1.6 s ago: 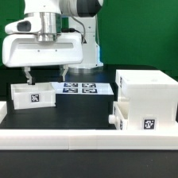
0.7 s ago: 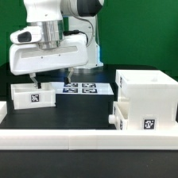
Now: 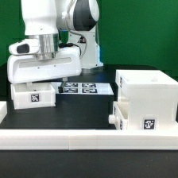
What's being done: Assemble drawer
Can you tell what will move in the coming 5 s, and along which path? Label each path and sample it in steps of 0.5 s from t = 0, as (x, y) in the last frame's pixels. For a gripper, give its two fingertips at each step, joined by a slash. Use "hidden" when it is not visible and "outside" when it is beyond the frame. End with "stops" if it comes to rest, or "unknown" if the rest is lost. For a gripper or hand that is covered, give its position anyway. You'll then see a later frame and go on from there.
white drawer with knob: (34, 95) (33, 95) (38, 91) (53, 79) (62, 79) (68, 83) (79, 87) (86, 89) (91, 94) (92, 96) (98, 98)
gripper: (36, 96)/(58, 93) (44, 95)/(50, 94) (47, 94)/(49, 94) (66, 80)/(68, 80) (75, 78)/(76, 78) (74, 81)/(75, 81) (74, 86)/(74, 85) (74, 88)/(74, 87) (78, 92)/(78, 91) (78, 93)/(78, 93) (84, 96)/(84, 96)

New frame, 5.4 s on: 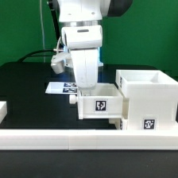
white drawer with knob: (99, 100) (100, 100) (102, 100) (100, 101) (100, 101) (100, 102) (100, 100) (103, 100) (105, 101) stops
gripper: (85, 98)/(85, 98) (87, 97)/(87, 96) (88, 97)/(88, 97) (86, 98)/(86, 97) (87, 99)/(87, 98) (87, 99)/(86, 98) (87, 97)/(87, 96) (87, 97)/(87, 97) (92, 98)/(92, 97) (92, 98)/(91, 97) (90, 98)/(90, 97)

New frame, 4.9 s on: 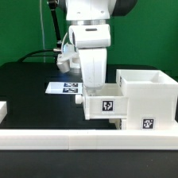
white drawer with knob: (106, 101) (107, 101) (109, 102) (109, 102) (110, 102) (110, 102) (110, 102) (110, 102) (128, 102) (142, 101) (142, 101)
gripper: (91, 98)/(90, 97) (91, 98)/(91, 98) (94, 99)/(94, 98) (96, 99)/(95, 98) (96, 101)/(94, 97) (97, 88)/(94, 81) (72, 79)/(71, 71) (71, 99)/(69, 88) (94, 101)/(91, 90) (109, 101)/(104, 90) (91, 97)/(88, 85)

